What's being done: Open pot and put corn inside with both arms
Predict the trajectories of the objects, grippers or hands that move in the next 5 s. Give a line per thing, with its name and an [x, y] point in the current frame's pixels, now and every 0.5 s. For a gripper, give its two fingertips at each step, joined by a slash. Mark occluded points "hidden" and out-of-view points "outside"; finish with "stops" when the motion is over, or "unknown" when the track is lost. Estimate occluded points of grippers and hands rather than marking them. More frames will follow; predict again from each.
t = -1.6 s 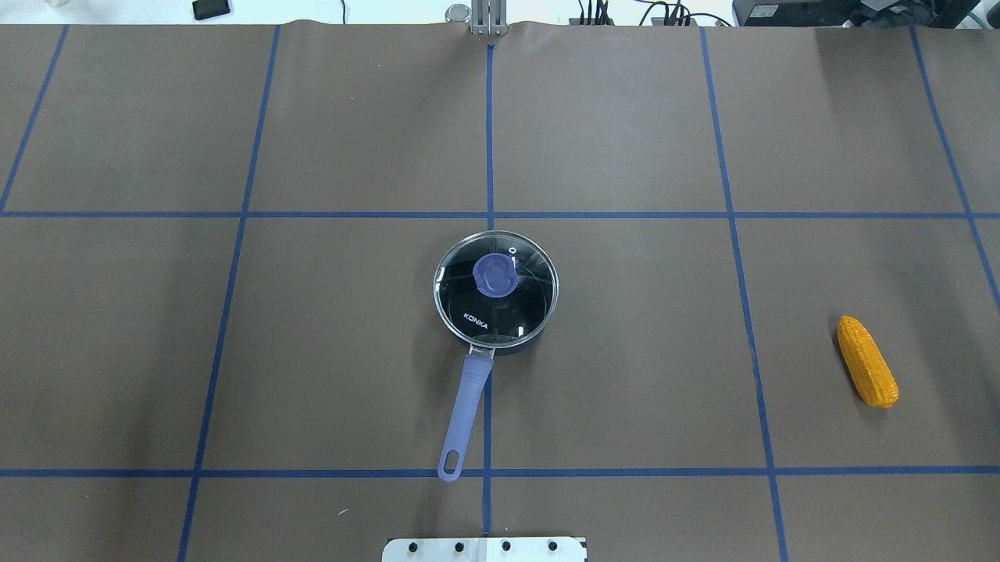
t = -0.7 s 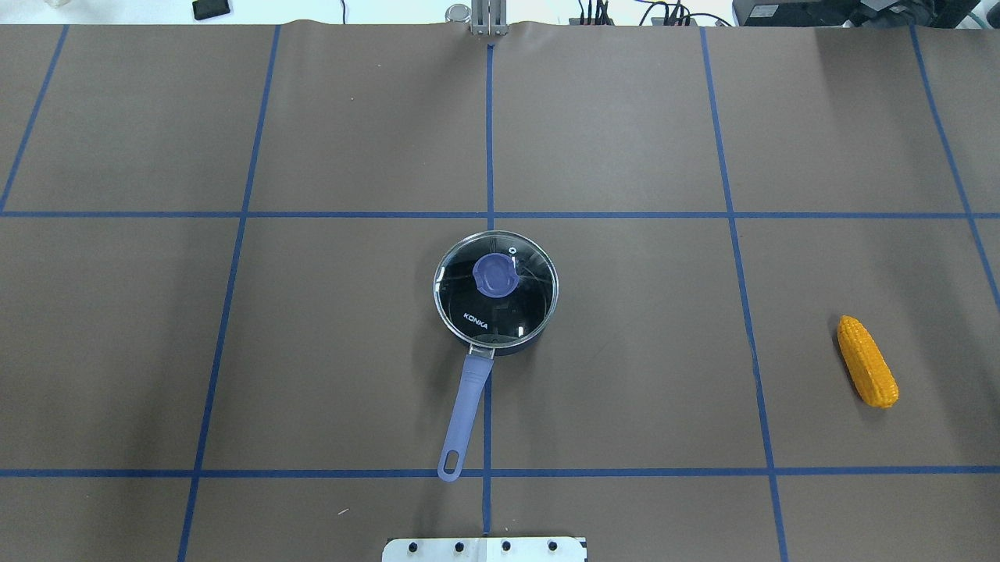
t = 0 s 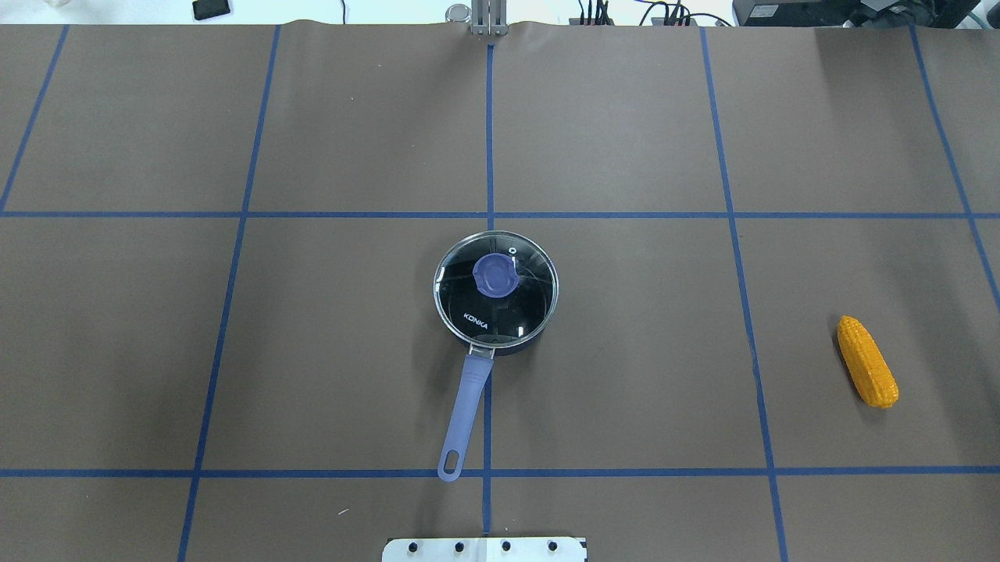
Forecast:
robot's left gripper: outside outside outside [112, 151]/[170, 156] [292, 211]/[355, 207] [422, 257]/[485, 247] [480, 275]/[543, 260] [472, 283]/[533, 267] [468, 285]/[526, 270] [479, 287]/[525, 276] [484, 292]/[524, 283]

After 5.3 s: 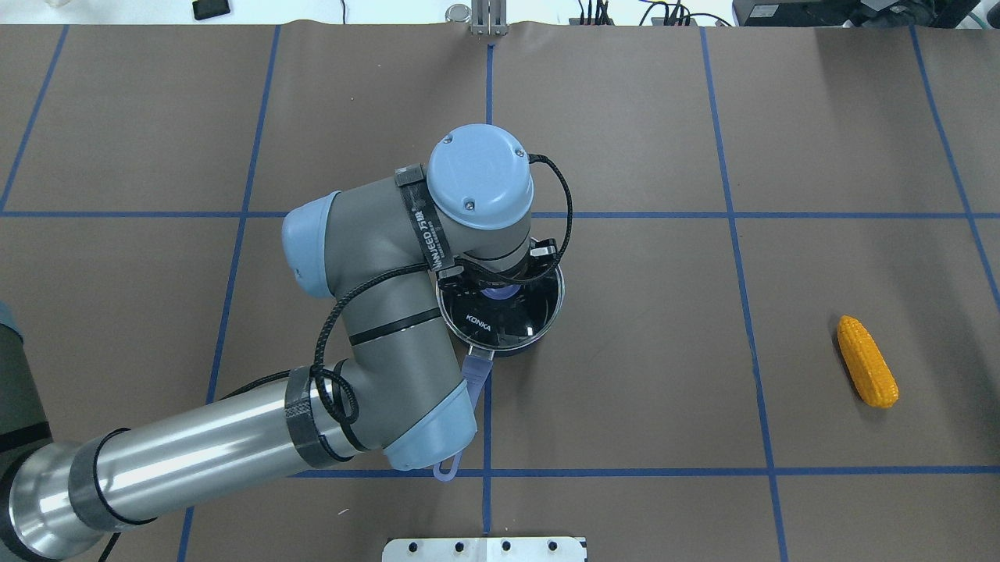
glass lid with blue knob: [500, 290] [389, 270] [278, 250] [178, 242] [105, 261] [67, 278] [93, 287] [114, 293] stops
robot's left gripper: [484, 292]/[525, 283] [434, 297]/[479, 291] [283, 256]/[329, 262] [132, 233]/[169, 246] [50, 262]/[80, 277] [56, 277]/[84, 290] [86, 287]/[114, 298] [104, 291]/[132, 304] [95, 282]/[139, 302] [75, 266]/[119, 286] outside
robot's right gripper: outside outside outside outside outside outside outside outside outside outside [931, 215]/[990, 208]

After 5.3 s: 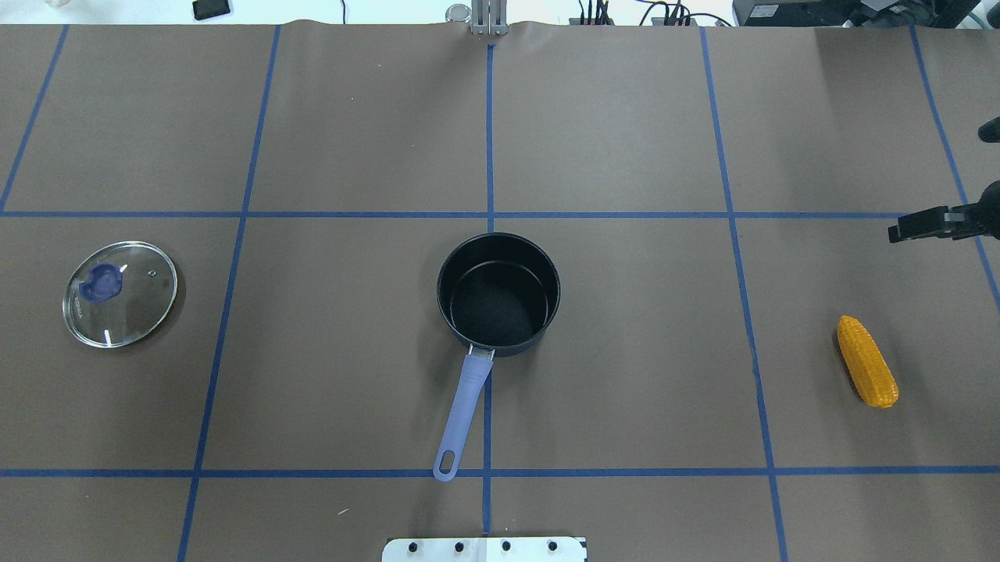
yellow corn cob: [867, 362] [867, 362] [867, 362] [867, 362] [861, 355] [795, 300] [671, 228] [575, 255] [494, 283] [494, 298] [494, 300]
robot's right gripper: [884, 240]/[942, 237] [847, 324]/[905, 314] [842, 370]/[896, 357] [841, 376]/[883, 364] [842, 371]/[865, 364] [785, 316]/[807, 311] [646, 241]/[672, 238] [513, 257]/[540, 256] [476, 283]/[502, 283] [461, 271]/[522, 270] [527, 211]/[591, 209]

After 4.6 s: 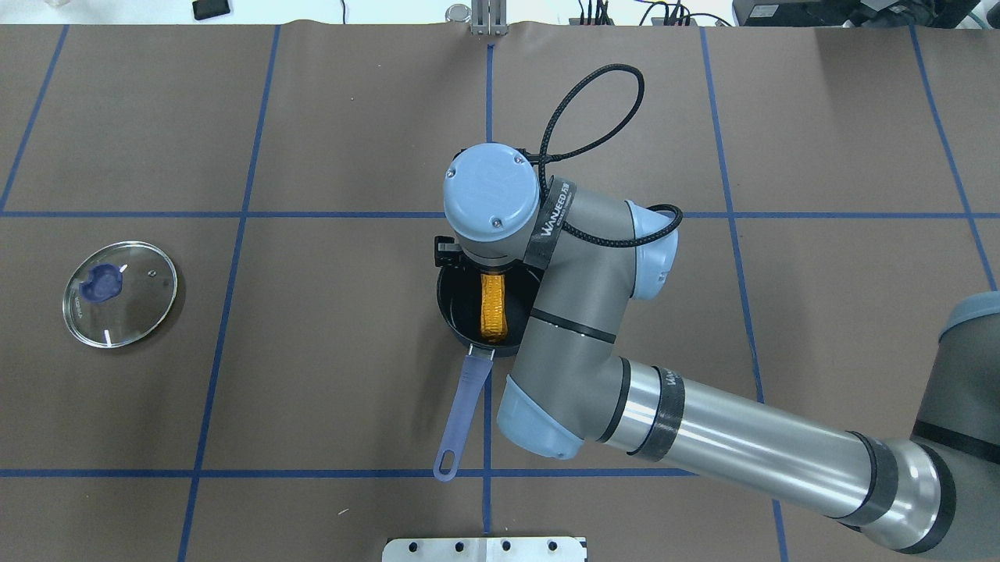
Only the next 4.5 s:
robot's right gripper: [464, 263]/[526, 263] [557, 196]/[620, 193] [784, 142]/[841, 125] outside outside outside outside stops

